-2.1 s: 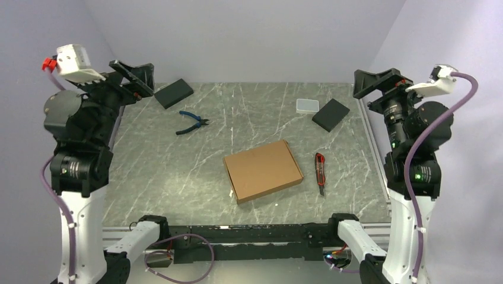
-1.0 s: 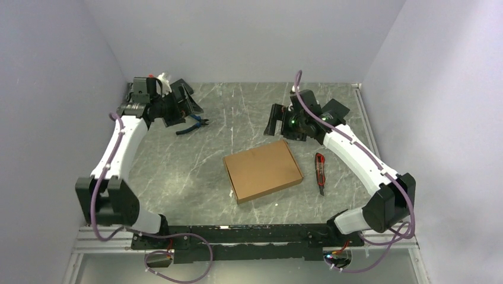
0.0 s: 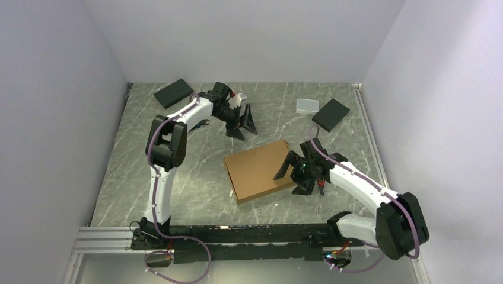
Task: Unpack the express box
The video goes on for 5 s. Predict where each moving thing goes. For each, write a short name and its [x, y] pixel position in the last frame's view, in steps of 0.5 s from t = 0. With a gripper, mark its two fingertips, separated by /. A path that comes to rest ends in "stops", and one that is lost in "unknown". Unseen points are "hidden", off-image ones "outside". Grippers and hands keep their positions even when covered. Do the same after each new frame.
brown cardboard box: [263, 171] [255, 167] [242, 164] [240, 167] [238, 166] [236, 159] [232, 151] [244, 153] stops
robot's left gripper: [244, 139]/[257, 133] [241, 153]/[253, 146] [222, 160]/[235, 152] [223, 159]/[235, 150] [221, 155]/[233, 146] [219, 147]/[232, 139] [224, 132]/[237, 124] [251, 142]/[263, 136] [252, 143]/[265, 137] [250, 141]/[264, 138] [219, 118]/[238, 119]
robot's right gripper: [275, 178]/[292, 191] [267, 173]/[283, 182] [251, 161]/[268, 163] [252, 166]/[268, 168] [250, 164]/[263, 167] [245, 156]/[259, 160] [242, 152]/[254, 160] [255, 150]/[265, 160] [261, 152]/[275, 158] [269, 156]/[287, 159] [270, 144]/[291, 147]

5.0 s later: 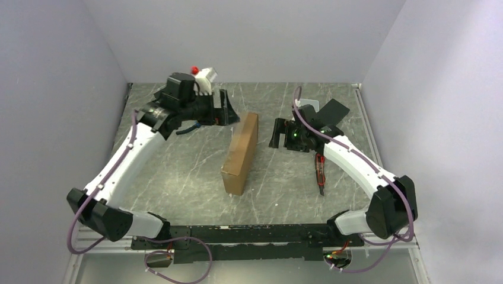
brown cardboard box: [240, 153] [240, 153] [240, 153] [240, 153] [242, 155] [246, 158] [246, 160] [242, 162] [231, 166] [232, 170] [235, 171]
robot's left gripper: [220, 119]/[239, 119] [173, 112]/[199, 115] [169, 118]/[195, 122] [170, 118]/[196, 122] [172, 119]/[198, 122] [178, 120]/[203, 125] stops
robot's right gripper: [270, 145]/[291, 148] [255, 121]/[277, 131] [236, 118]/[260, 125] [238, 126]/[261, 131] [239, 133]/[257, 136] [234, 141]/[250, 137] [230, 145]/[250, 137] [230, 144]/[244, 141] [233, 145]/[242, 152] [244, 143]/[261, 149] [290, 138]/[311, 144]

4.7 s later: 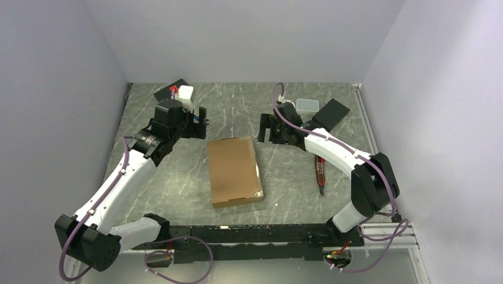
red and black utility knife: [320, 173] [320, 173] [314, 173] [303, 171] [287, 160] [264, 150] [264, 145] [264, 144] [265, 141] [267, 139] [271, 143]
robot's left gripper: [181, 122]/[205, 125] [181, 122]/[205, 125] [181, 122]/[205, 125] [182, 123]/[206, 126] [205, 127]/[224, 133] [240, 134]/[252, 138] [252, 140]/[264, 141] [256, 145]/[265, 147] [261, 152]/[262, 153] [261, 150]/[262, 151] [263, 155]/[263, 156]
robot's right gripper: [259, 138]/[280, 140] [309, 149]/[328, 161] [307, 156]/[323, 166] [299, 158]/[307, 160] [285, 146]/[291, 149] [263, 133]/[269, 138] [269, 130]/[272, 137] [269, 129]/[273, 136] [272, 127]/[275, 133] [277, 122]/[296, 130] [281, 135]/[301, 131]

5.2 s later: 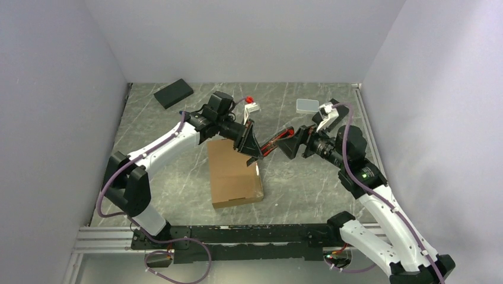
red and black utility knife: [272, 144] [273, 145] [273, 145] [284, 140] [275, 135] [262, 129] [255, 126] [256, 126] [256, 126] hidden hidden
robot's left gripper: [263, 156]/[263, 157] [263, 157]/[263, 158] [263, 158]/[263, 158] [242, 131]/[250, 136] [207, 154]/[223, 148] [211, 175]/[224, 166] [207, 162]/[221, 155] [236, 132]/[236, 132] [244, 135]/[244, 135] stops
robot's right gripper: [276, 141]/[293, 135] [266, 147]/[272, 141] [266, 141]/[267, 140] [278, 136]/[281, 136] [276, 131]/[281, 131] [257, 118]/[262, 117] stops

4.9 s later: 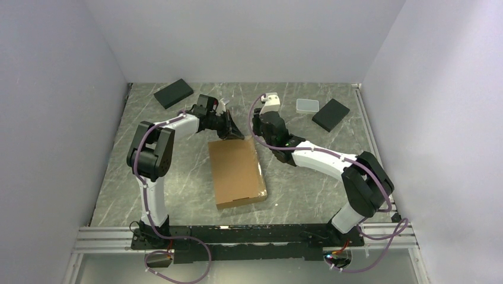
robot's left gripper: [244, 138]/[244, 138] [244, 138]/[244, 138] [243, 137]/[243, 137] [243, 138]/[243, 138] [243, 138]/[243, 138] [243, 138]/[243, 138] [228, 134]/[236, 130] [215, 149]/[226, 158] [250, 191]/[251, 209] [248, 184]/[252, 200] [251, 185]/[254, 199]
robot's right gripper: [254, 119]/[259, 118] [253, 117]/[257, 116] [252, 121]/[257, 120] [253, 126]/[258, 125] [254, 131]/[259, 130] stops

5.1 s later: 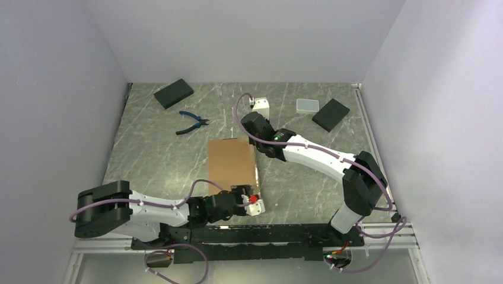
robot's left gripper: [251, 185]/[254, 199] [250, 184]/[254, 193] [249, 183]/[253, 191] [250, 182]/[254, 189] [249, 182]/[253, 188] [250, 180]/[254, 186] stops
robot's right gripper: [253, 133]/[258, 133] [251, 138]/[256, 138] [251, 143]/[256, 143] [251, 147]/[256, 146] [251, 151]/[256, 150] [253, 156]/[258, 155] [255, 161]/[260, 160] [256, 164]/[261, 163] [257, 166]/[262, 165] [258, 169]/[263, 168] [258, 171]/[263, 170]

